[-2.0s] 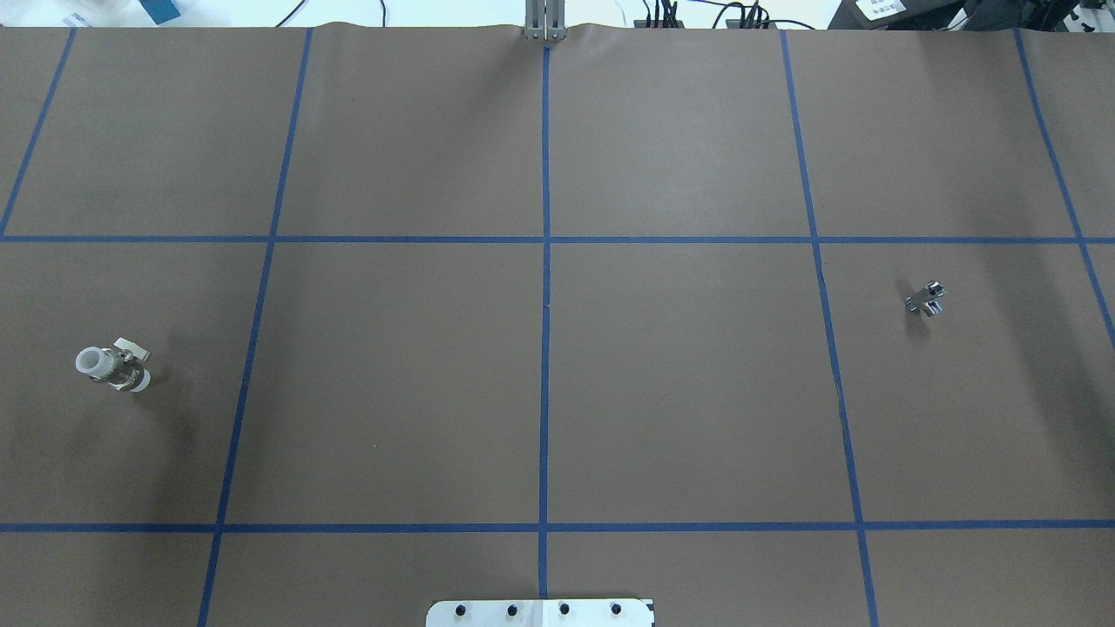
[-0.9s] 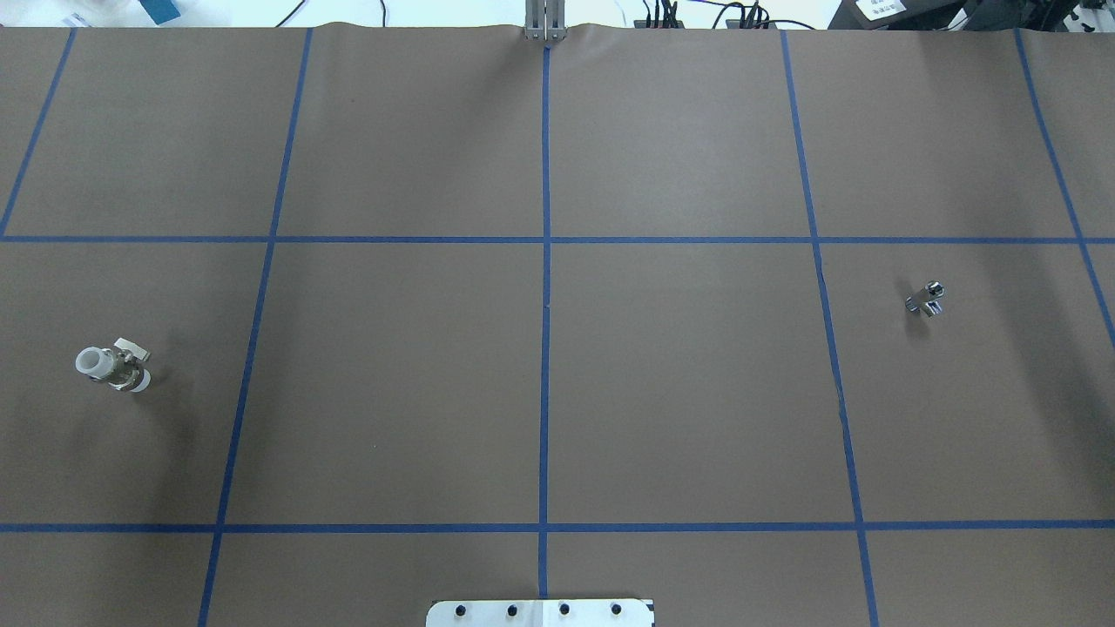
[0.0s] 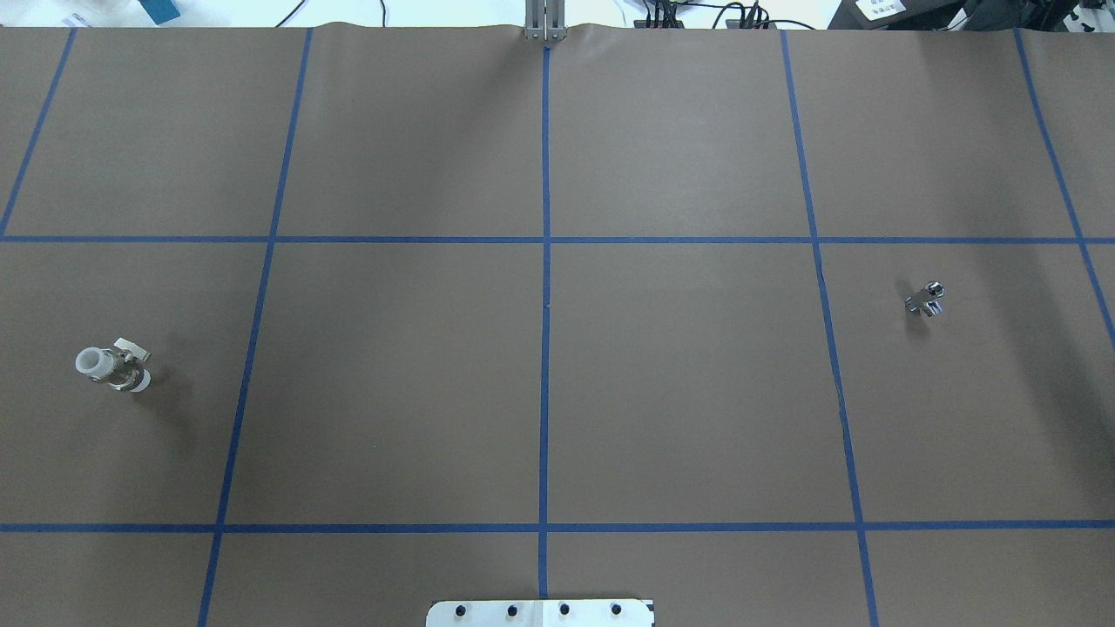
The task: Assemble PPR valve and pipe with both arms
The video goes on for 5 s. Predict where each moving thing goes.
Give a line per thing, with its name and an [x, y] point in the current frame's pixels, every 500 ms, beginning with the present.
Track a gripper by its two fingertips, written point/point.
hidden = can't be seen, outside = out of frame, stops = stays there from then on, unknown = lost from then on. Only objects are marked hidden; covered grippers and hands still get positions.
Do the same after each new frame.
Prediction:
white PPR valve: [113, 367] [113, 367] [113, 367] [113, 367] [113, 367] [113, 367] [114, 368] [114, 370] [115, 371] [183, 321] [374, 252]
robot's left gripper: outside [20, 276]/[91, 286] [65, 307]/[134, 323] [59, 321]/[128, 336] [65, 335]/[131, 351] [66, 342]/[132, 357] [73, 348]/[132, 361] [90, 360]/[131, 369] [98, 367]/[131, 374] [157, 314]/[195, 319] [371, 241]/[408, 239]

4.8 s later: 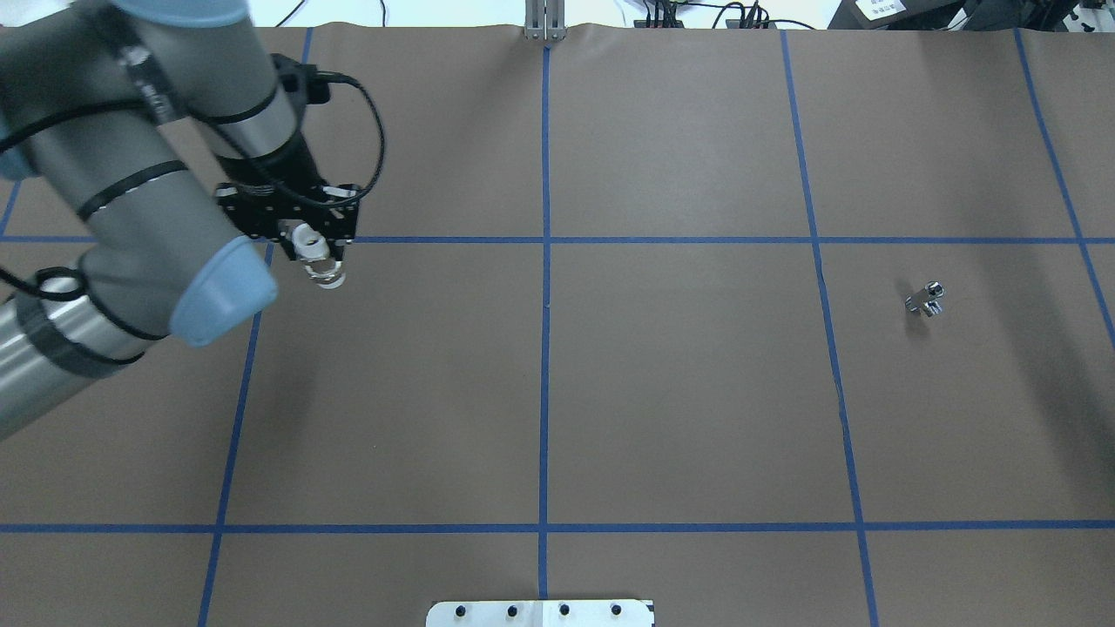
white PPR valve: [317, 256] [494, 243] [539, 267] [543, 275] stops
robot's left gripper: [297, 253]/[336, 253] [478, 239]/[512, 234] [521, 265]/[553, 261] [527, 272]/[559, 269] [522, 277]/[572, 272] [513, 257]/[579, 250] [390, 179]/[463, 166] [129, 78]/[210, 72] outside outside outside/[22, 43]
robot's right gripper: outside outside outside outside outside outside outside [1101, 168]/outside [1000, 169]/[1066, 162] [918, 170]/[987, 166] [898, 190]/[966, 185]

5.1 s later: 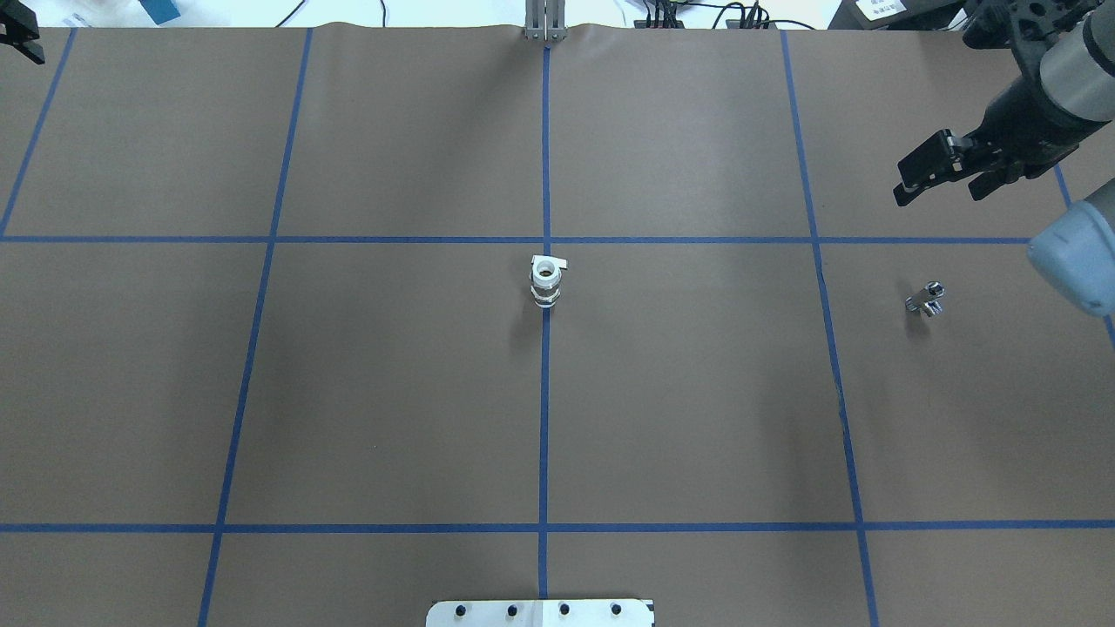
robot's left gripper: outside/[35, 56] outside/[62, 124] [13, 140]/[90, 146] [39, 143]/[114, 150] [56, 141]/[131, 150] [71, 144]/[145, 154] [83, 150]/[156, 160] [93, 152]/[165, 163] [97, 155]/[169, 165] [107, 158]/[178, 169] [109, 157]/[181, 168]
robot's right gripper: [893, 197]/[960, 192] [883, 228]/[949, 220] [905, 250]/[967, 238] [905, 262]/[966, 248] [908, 271]/[964, 258] [892, 289]/[946, 274] [887, 298]/[936, 284] [890, 300]/[932, 288] stops

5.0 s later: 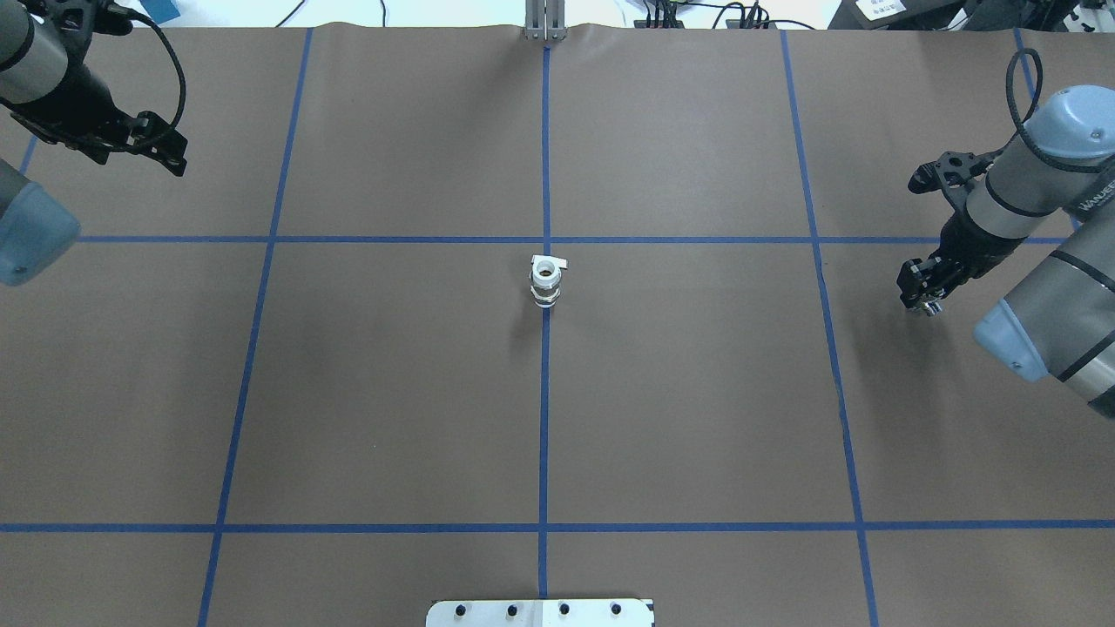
chrome pipe fitting: [927, 300] [925, 293] [902, 265] [846, 202] [771, 180] [682, 204] [590, 228] [546, 242] stops
robot's left gripper: [109, 157]/[180, 168] [115, 155]/[186, 165] [117, 156]/[188, 165] [111, 155]/[183, 167] [75, 162]/[144, 180] [53, 173]/[119, 189] [44, 187]/[109, 205] stops
robot's right gripper: [897, 301]/[927, 293] [905, 298]/[923, 292] [899, 269]/[915, 264] [837, 182]/[857, 181] [764, 166]/[785, 167] [646, 205]/[667, 209] [550, 228]/[572, 232] [530, 249]/[551, 253] stops

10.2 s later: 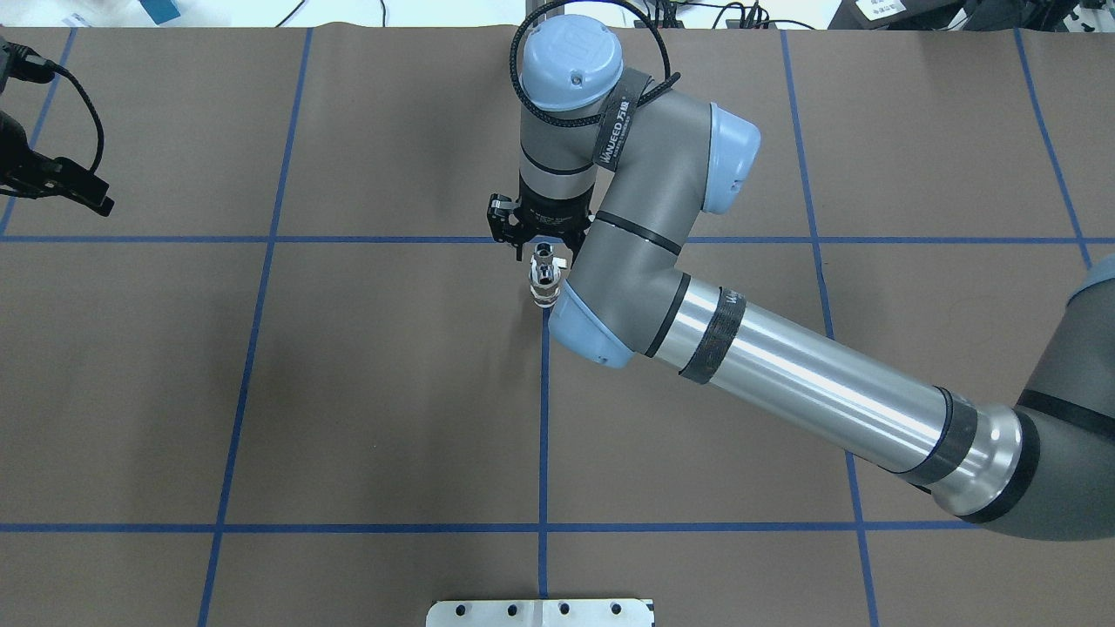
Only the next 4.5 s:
robot's left gripper: [41, 192]/[107, 208] [42, 191]/[108, 207] [41, 188]/[107, 205] [9, 191]/[74, 211] outside outside outside outside stops
robot's right gripper: [520, 254]/[567, 262] [508, 246]/[577, 257] [543, 213]/[618, 228] [772, 173]/[854, 171] [1043, 158]/outside outside outside outside outside outside

